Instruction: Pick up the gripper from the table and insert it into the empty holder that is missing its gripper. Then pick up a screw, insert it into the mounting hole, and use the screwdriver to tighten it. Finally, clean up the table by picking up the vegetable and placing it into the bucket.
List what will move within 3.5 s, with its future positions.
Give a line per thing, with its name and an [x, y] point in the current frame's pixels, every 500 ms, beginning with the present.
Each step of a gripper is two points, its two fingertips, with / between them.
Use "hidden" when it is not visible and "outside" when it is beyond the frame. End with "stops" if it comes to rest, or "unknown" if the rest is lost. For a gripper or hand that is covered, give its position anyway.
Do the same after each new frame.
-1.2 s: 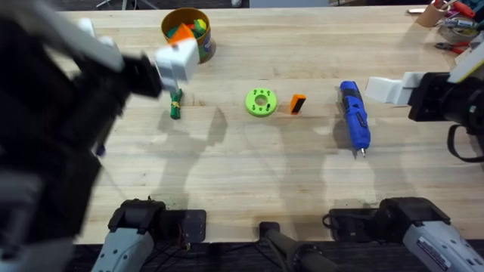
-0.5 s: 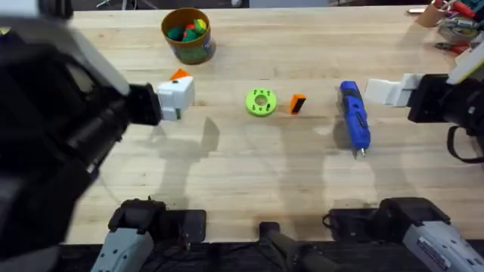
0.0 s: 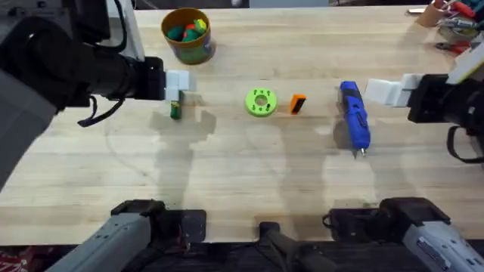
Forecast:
left gripper: [185, 87]/[185, 83] [183, 93]/[183, 89] [191, 97]/[191, 94] [193, 99]/[193, 96] [185, 103]/[185, 99] [177, 96]/[177, 93] [169, 87]/[169, 84] [163, 80]/[163, 76]

